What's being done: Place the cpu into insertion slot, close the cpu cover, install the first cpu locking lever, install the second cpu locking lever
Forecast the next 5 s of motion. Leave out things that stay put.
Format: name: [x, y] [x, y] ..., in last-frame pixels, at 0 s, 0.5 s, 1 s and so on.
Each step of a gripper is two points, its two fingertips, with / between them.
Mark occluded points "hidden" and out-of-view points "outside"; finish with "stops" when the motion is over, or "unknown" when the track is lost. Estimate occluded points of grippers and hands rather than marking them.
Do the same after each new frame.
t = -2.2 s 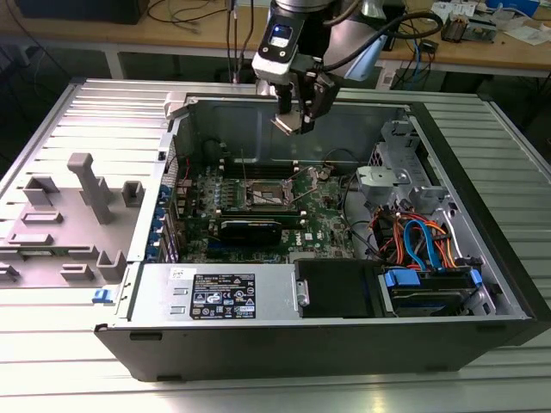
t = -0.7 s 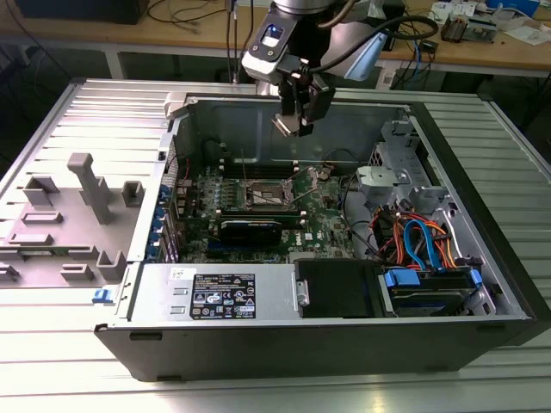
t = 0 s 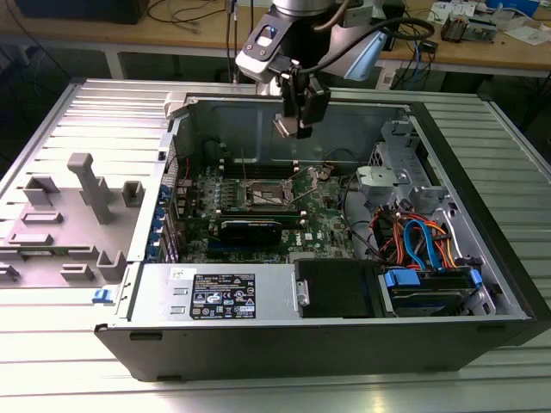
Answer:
silver square CPU: [288, 125] [288, 125] [288, 126] [288, 126] [288, 126] [288, 128] [288, 132] [288, 136] [288, 140] [288, 144] [288, 147]
gripper: [299, 136]/[289, 119] [299, 137]/[290, 120] [298, 139]/[292, 121] [298, 139]/[292, 121] [298, 139]/[292, 121] [297, 141]/[292, 123] [295, 147]/[293, 129] [295, 153]/[292, 135] [294, 157]/[291, 139] stops

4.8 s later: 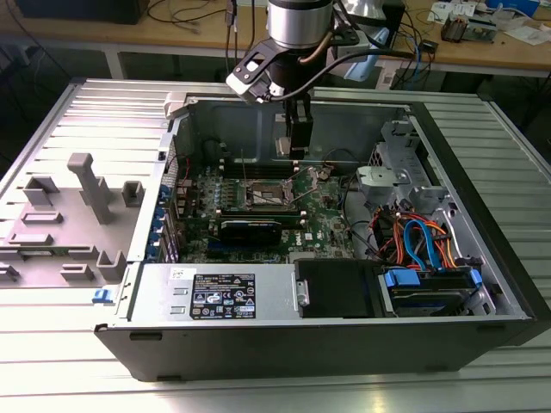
silver square CPU: [288, 146] [288, 148] [288, 151] [288, 153] [288, 155] [288, 155] [288, 155] [286, 156] [282, 160] [280, 163] [278, 168]
gripper: [294, 157]/[291, 139] [294, 157]/[291, 140] [293, 160]/[291, 142] [293, 165]/[290, 147] [293, 166]/[290, 148] [293, 166]/[290, 148] [293, 166]/[290, 148] [292, 166]/[290, 148] [287, 169]/[285, 151] [284, 175]/[283, 157] [281, 180]/[280, 162]

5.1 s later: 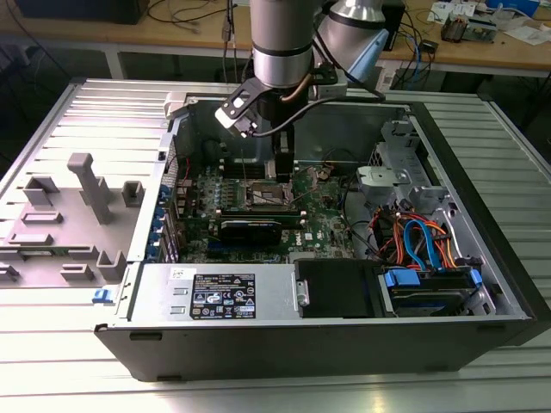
silver square CPU: [277, 169] [276, 171] [275, 172] [275, 172] [275, 173] [273, 176] [271, 179] [270, 180] stops
gripper: [280, 181]/[279, 163] [279, 183]/[278, 166] [279, 183]/[278, 166] [279, 183]/[278, 166] [279, 185]/[278, 167] [276, 188]/[275, 170] [274, 190]/[273, 173] stops

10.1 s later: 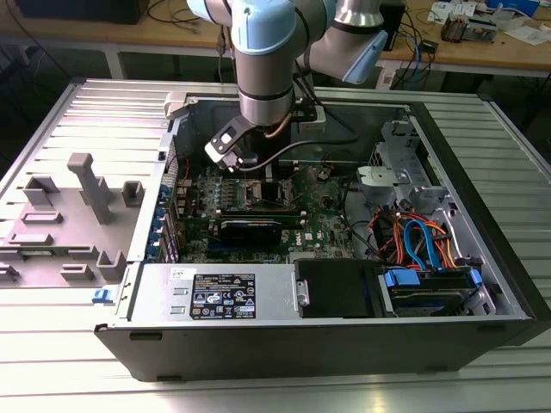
gripper: [268, 203]/[267, 185] [268, 203]/[267, 186] [268, 204]/[267, 186] [268, 204]/[267, 186] [268, 205]/[267, 185] [268, 204]/[267, 184] [268, 202]/[267, 182] [268, 199]/[268, 179] [268, 194]/[268, 180] [267, 186]/[267, 186] [267, 186]/[267, 186]

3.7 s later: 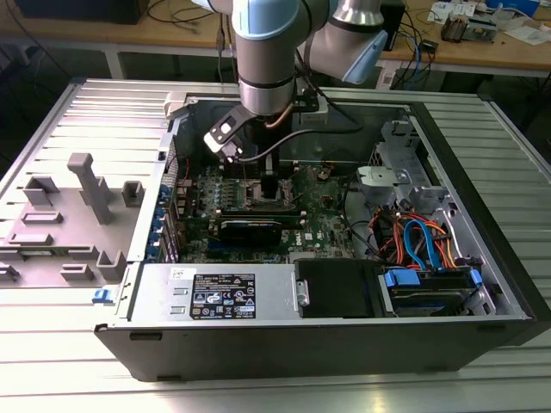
gripper: [268, 197]/[268, 177] [268, 191]/[268, 182] [267, 186]/[267, 186] stops

